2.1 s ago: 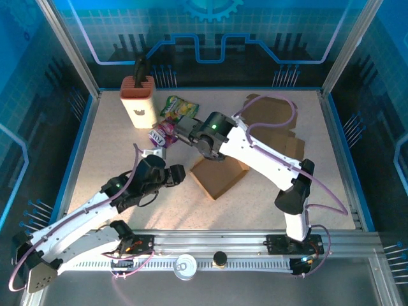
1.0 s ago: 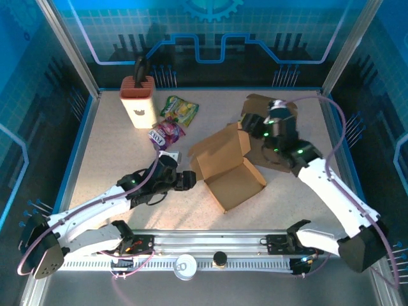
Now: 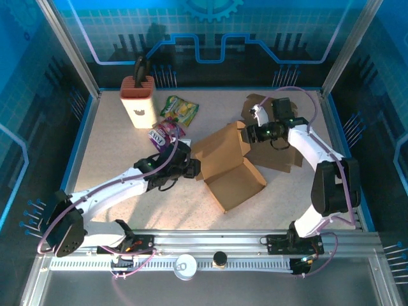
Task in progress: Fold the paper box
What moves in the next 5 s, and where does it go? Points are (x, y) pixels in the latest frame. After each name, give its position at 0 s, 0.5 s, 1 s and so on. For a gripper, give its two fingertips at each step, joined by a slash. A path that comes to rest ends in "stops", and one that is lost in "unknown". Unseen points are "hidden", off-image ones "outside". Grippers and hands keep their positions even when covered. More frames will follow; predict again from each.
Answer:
brown cardboard box: (226, 167) (226, 167) (224, 163) (216, 154) (210, 149) (208, 152) stops
robot's left gripper: (188, 164)/(197, 165) (192, 162)/(197, 162) (193, 156)/(194, 156) (182, 145)/(183, 145) (182, 145)/(182, 145) (182, 145)/(182, 145) (182, 145)/(182, 145) (182, 145)/(182, 146) (181, 145)/(182, 145) (178, 144)/(180, 145) (178, 142)/(179, 142)
robot's right gripper: (241, 136)/(249, 134) (242, 137)/(245, 136) (239, 137)/(247, 134) (235, 135)/(244, 130) (228, 134)/(237, 129) (227, 132)/(234, 127) (226, 123)/(232, 117) (225, 123)/(227, 120) (223, 124)/(225, 122) (227, 125)/(227, 125) (228, 126)/(228, 126)

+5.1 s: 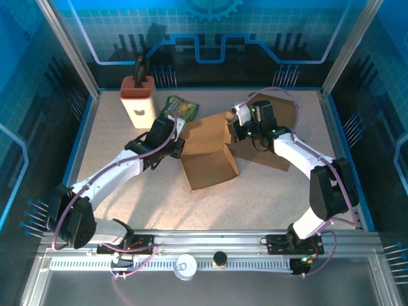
brown cardboard box: (207, 152) (205, 153) (204, 155) (202, 157) (203, 155) (204, 156) (207, 161) (213, 167) (217, 162) (219, 162) (219, 164)
robot's left gripper: (178, 142)/(179, 142) (176, 137)/(176, 137) (174, 142)/(174, 142) (175, 147)/(176, 147) (176, 138)/(176, 138) (178, 146)/(178, 146) (183, 150)/(184, 150) (188, 153)/(188, 154) (189, 153)/(189, 153) stops
robot's right gripper: (228, 126)/(228, 126) (226, 132)/(226, 132) (222, 133)/(222, 133) (222, 137)/(222, 137) (223, 136)/(223, 136) (223, 141)/(223, 141) (217, 146)/(228, 145) (220, 159)/(235, 160) (226, 170)/(243, 170) (250, 134)/(265, 138) (236, 128)/(247, 134)

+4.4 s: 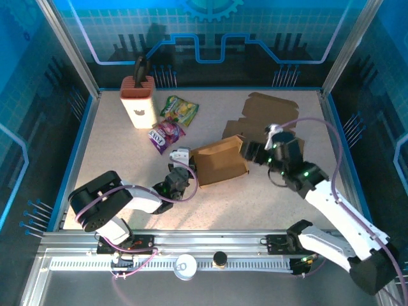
brown cardboard box: (219, 161) (219, 164) (220, 166) (221, 169) (221, 170) (221, 172) (220, 173) (216, 174) stops
robot's left gripper: (190, 153)/(190, 153) (191, 153)/(191, 153) (193, 153)/(193, 153) (194, 153)/(194, 153) (194, 156)/(195, 156) (194, 155)/(195, 155) (194, 160)/(195, 160) (192, 172)/(200, 173) (186, 176)/(201, 177) (185, 183)/(202, 184) (170, 187)/(188, 185)
robot's right gripper: (243, 146)/(258, 148) (239, 125)/(249, 131) (233, 139)/(242, 146) (235, 145)/(242, 151) (235, 151)/(242, 155) (235, 151)/(242, 155) (236, 155)/(242, 159) (233, 160)/(240, 162) (234, 166)/(240, 168) stops

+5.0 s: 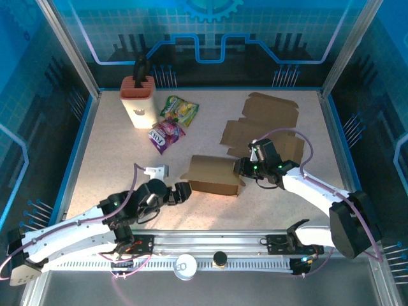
brown cardboard box: (214, 175) (214, 176) (214, 177) (214, 177) (209, 178) (206, 178) (206, 179) (206, 179) (204, 174) (206, 168) (218, 159)
robot's left gripper: (171, 187)/(188, 185) (171, 169)/(190, 165) (179, 169)/(194, 168) (185, 170)/(193, 169) (180, 177)/(187, 176) (180, 178)/(185, 177) (181, 179)/(184, 178) (181, 178)/(182, 177) (179, 174)/(180, 174) (172, 176)/(182, 173) (196, 170)/(208, 185)
robot's right gripper: (236, 167)/(241, 169) (235, 171)/(246, 173) (235, 177)/(245, 179) (234, 175)/(240, 177) (228, 171)/(232, 172) (226, 169)/(230, 170) (224, 169)/(234, 171) (221, 173)/(231, 176) (215, 170)/(222, 174) (215, 165)/(218, 169) (228, 154)/(230, 159)

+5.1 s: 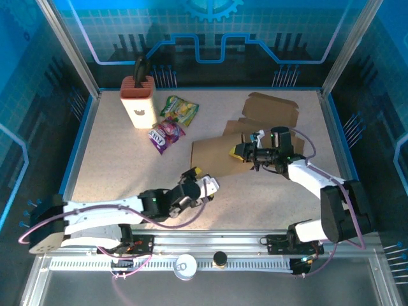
brown cardboard box: (221, 157) (226, 158) (230, 159) (232, 160) (230, 159) (229, 158) (230, 159) (229, 159) (226, 163) (214, 176) (207, 179)
robot's left gripper: (200, 171)/(210, 188) (207, 164)/(213, 180) (211, 166)/(214, 176) (210, 168)/(213, 176) (206, 173)/(210, 184) (202, 159)/(211, 176) (210, 159)/(216, 176) (213, 161)/(217, 173) (214, 167)/(216, 174) (200, 186)/(203, 193) (196, 185)/(200, 191)
robot's right gripper: (230, 154)/(233, 159) (236, 157)/(239, 163) (238, 154)/(240, 161) (238, 154)/(240, 164) (243, 153)/(244, 161) (243, 155)/(244, 163) (244, 154)/(245, 162) (244, 154)/(245, 162) (249, 149)/(250, 162) (256, 164)/(260, 171) (228, 179)/(237, 186)

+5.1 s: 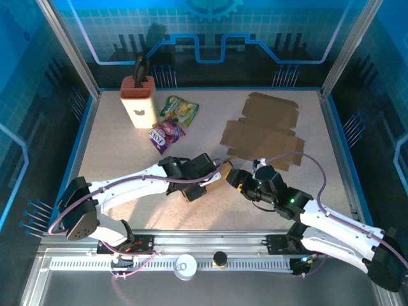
robot's left gripper: (196, 184)/(199, 191) (197, 181)/(201, 190) (198, 176)/(204, 188) (197, 176)/(202, 185) (200, 179)/(204, 187) (201, 180)/(205, 188) (201, 180)/(205, 188) (201, 180)/(205, 187) (201, 180)/(205, 187) (201, 179)/(205, 187) (200, 175)/(206, 186)
robot's right gripper: (227, 176)/(235, 183) (221, 166)/(228, 175) (222, 168)/(227, 174) (221, 166)/(228, 174) (240, 147)/(247, 149) (232, 157)/(238, 154) (232, 161)/(236, 159) (234, 159)/(237, 157) stops

